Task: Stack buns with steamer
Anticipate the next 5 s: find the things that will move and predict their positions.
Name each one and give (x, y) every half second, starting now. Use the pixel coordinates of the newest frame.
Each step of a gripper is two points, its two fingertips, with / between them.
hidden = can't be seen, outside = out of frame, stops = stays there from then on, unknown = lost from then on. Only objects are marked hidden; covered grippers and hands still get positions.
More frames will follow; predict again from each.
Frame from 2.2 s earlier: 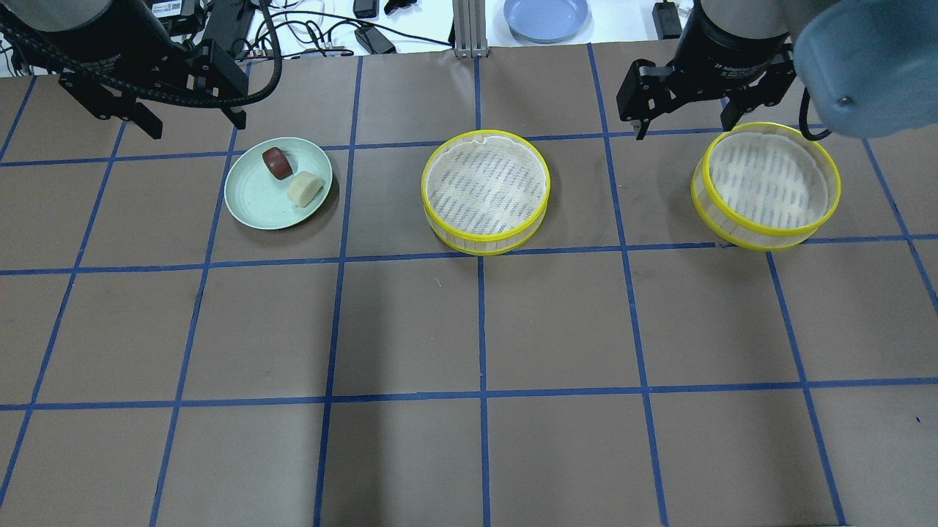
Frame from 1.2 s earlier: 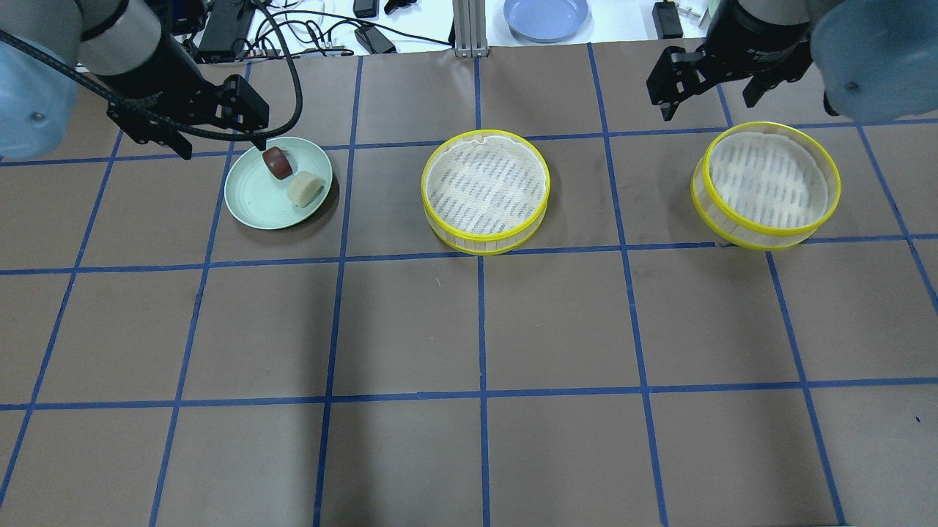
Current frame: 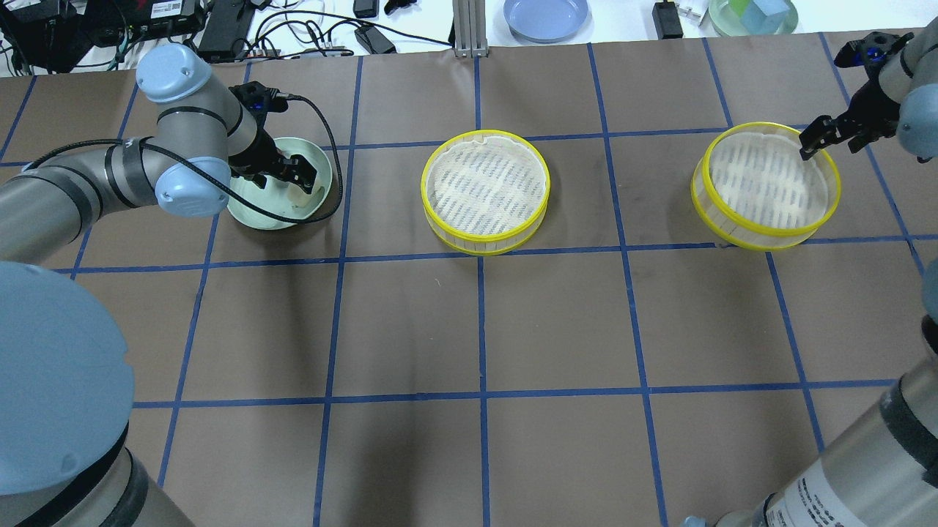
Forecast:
white bun: (305, 189) (305, 189) (297, 159) (326, 132) (408, 138) (443, 175) (451, 188) (454, 192) (456, 195) hidden hidden
yellow-rimmed steamer tray: (765, 186) (765, 186) (765, 186) (766, 188) (767, 191) (767, 181) (703, 165) (619, 146) (537, 138) (491, 152) (486, 164)
robot's left gripper: (268, 184)/(310, 188) (285, 194)/(318, 197) (293, 177)/(301, 178) (321, 139)/(326, 138) (415, 140)/(419, 138) (449, 183)/(454, 181) (435, 180)/(476, 164) (348, 145)/(397, 136) (261, 146)/(310, 149) (227, 164)/(276, 162) (241, 170)/(284, 154)
robot's right gripper: (805, 152)/(852, 146) (806, 169)/(847, 164) (810, 173)/(836, 170) (822, 175)/(829, 174) (824, 179)/(829, 178) (829, 169)/(834, 168) (805, 150)/(811, 150) (725, 134)/(732, 134) (596, 141)/(602, 142) (561, 160)/(566, 161) (551, 171)/(556, 172)

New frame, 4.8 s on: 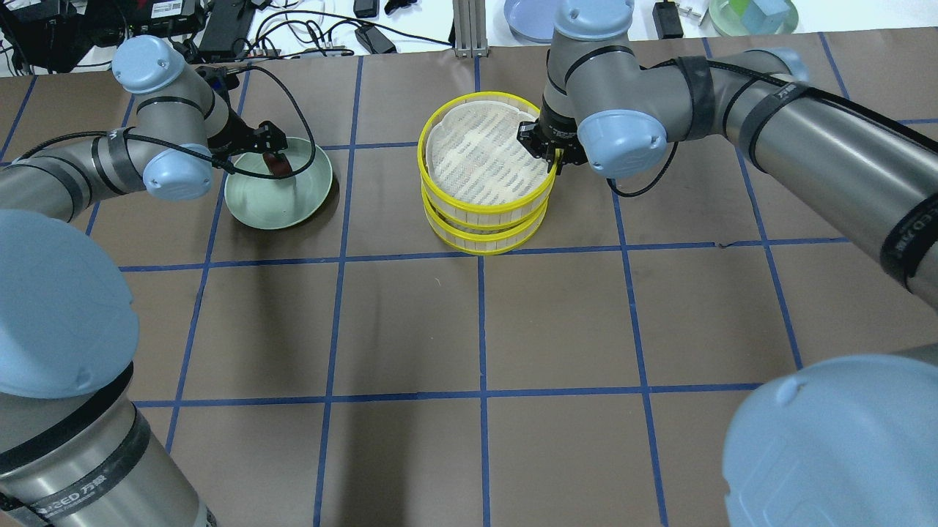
brown bun: (277, 162) (277, 162) (278, 162) (286, 137) (354, 109) (430, 114) (455, 137) (441, 153) (451, 157) stops
robot's left gripper: (236, 170)/(281, 158) (249, 171)/(290, 151) (271, 168)/(292, 156) (275, 139)/(282, 135) (356, 100)/(360, 96) (437, 117)/(441, 113) (448, 143)/(467, 124) (433, 153)/(473, 115) (359, 139)/(412, 116) (236, 131)/(301, 126) (197, 152)/(271, 148)
robot's right gripper: (553, 168)/(559, 169) (550, 176)/(555, 177) (543, 175)/(562, 179) (541, 136)/(598, 144) (615, 110)/(688, 107) (630, 123)/(705, 111) (635, 135)/(712, 123) (637, 148)/(714, 137) (636, 154)/(713, 144) (645, 157)/(722, 147) (653, 154)/(732, 145)

